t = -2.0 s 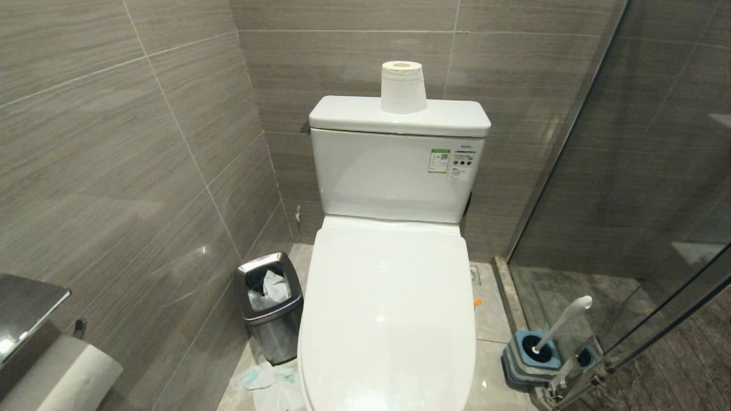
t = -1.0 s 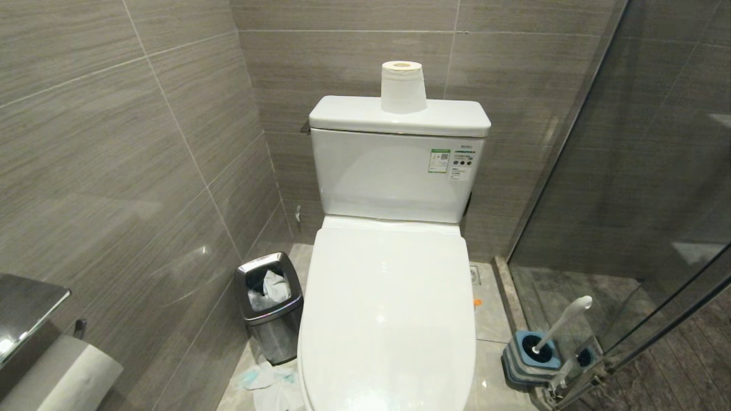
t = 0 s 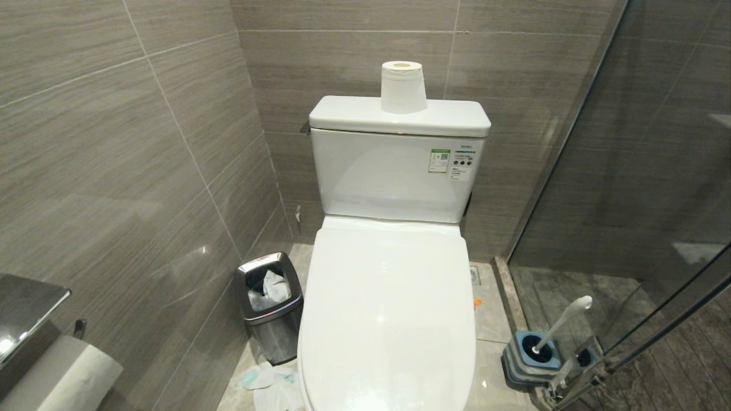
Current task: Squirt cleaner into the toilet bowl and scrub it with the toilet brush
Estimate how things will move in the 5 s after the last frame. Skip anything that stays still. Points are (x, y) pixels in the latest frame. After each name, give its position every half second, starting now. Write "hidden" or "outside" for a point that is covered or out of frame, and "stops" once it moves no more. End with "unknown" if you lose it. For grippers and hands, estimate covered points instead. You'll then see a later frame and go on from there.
robot's left gripper: outside outside outside (117, 312) (192, 352) (247, 361) (258, 360) (280, 339) (284, 314) (259, 314) (264, 339)

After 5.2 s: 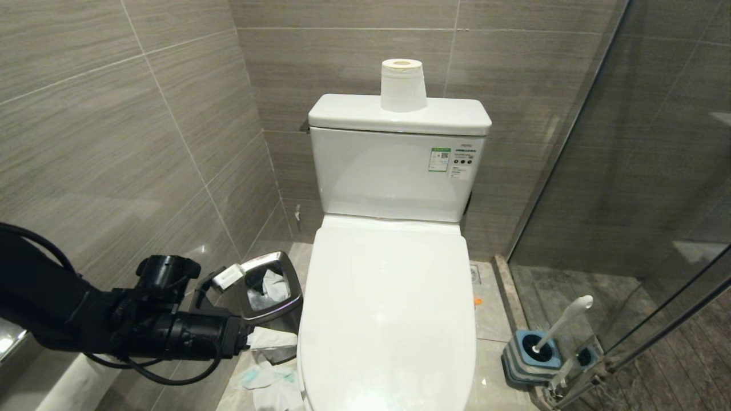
robot's left gripper: (272, 342) (276, 340) (280, 349) (279, 357) (289, 347) (283, 336) (264, 341) (258, 347) (255, 347) (258, 348) (261, 350)

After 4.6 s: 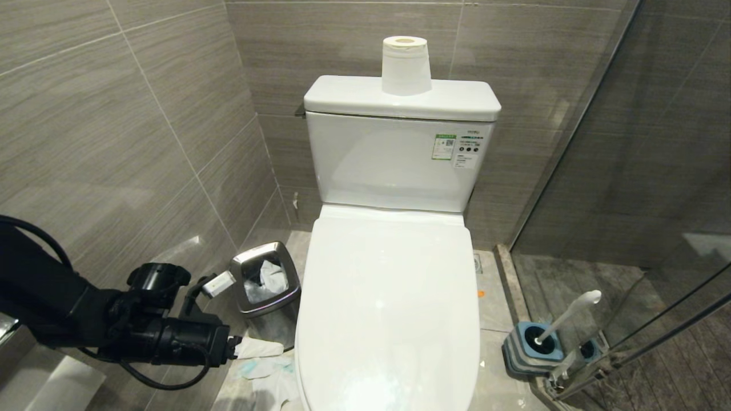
robot's left gripper: (259, 348) (261, 350) (258, 351) (251, 358) (250, 343) (256, 332) (263, 350) (279, 351) (285, 357) (292, 356) (287, 351)

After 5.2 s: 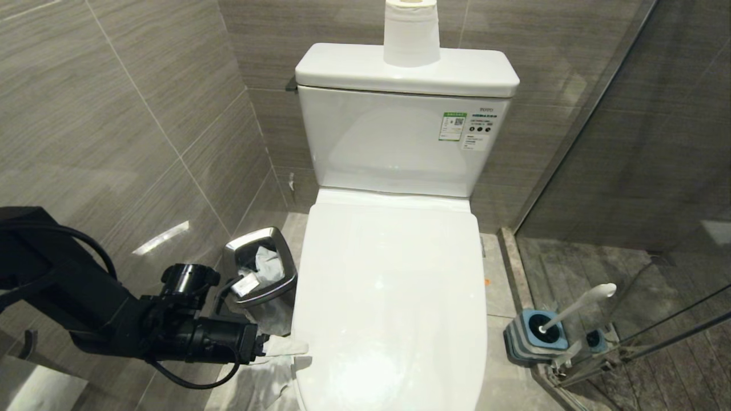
robot's left gripper: (286, 348) (288, 351) (291, 355) (297, 364) (298, 375) (299, 380) (300, 376) (293, 366) (289, 361) (287, 358) (288, 345)

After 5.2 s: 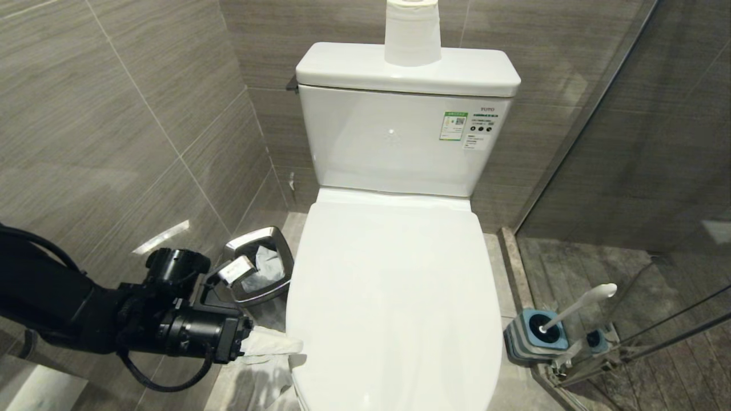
white toilet lid with seat: (394, 317) (395, 316) (397, 314) (397, 309) (398, 303) (399, 296) stops
robot's left gripper: (288, 340) (288, 323) (294, 310) (292, 297) (288, 282) (287, 275) (291, 264) (290, 266) (290, 268) stops

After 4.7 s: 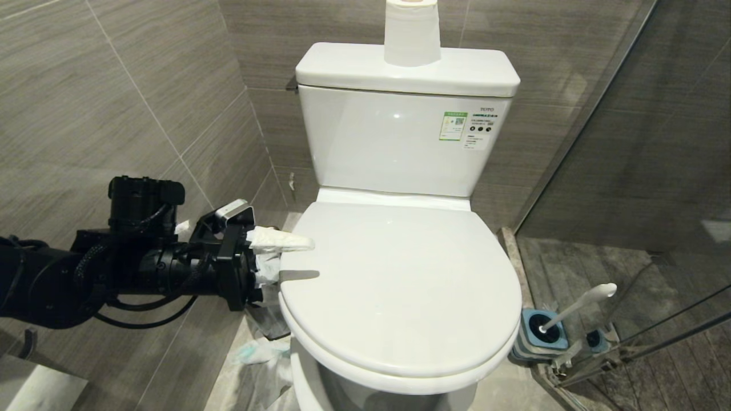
white toilet lid with seat: (400, 291) (400, 292) (400, 292) (400, 292) (400, 293) (400, 293) (400, 292) (400, 286) (401, 275) (401, 269) (401, 265)
robot's left gripper: (296, 271) (296, 271) (296, 271) (296, 272) (296, 272) (296, 272) (297, 271) (297, 260) (299, 251) (299, 258) (295, 240)
robot's right gripper: outside outside (631, 387) (608, 404) (571, 372) (546, 343) (524, 324) (512, 317) (506, 291) (504, 279) (504, 278)

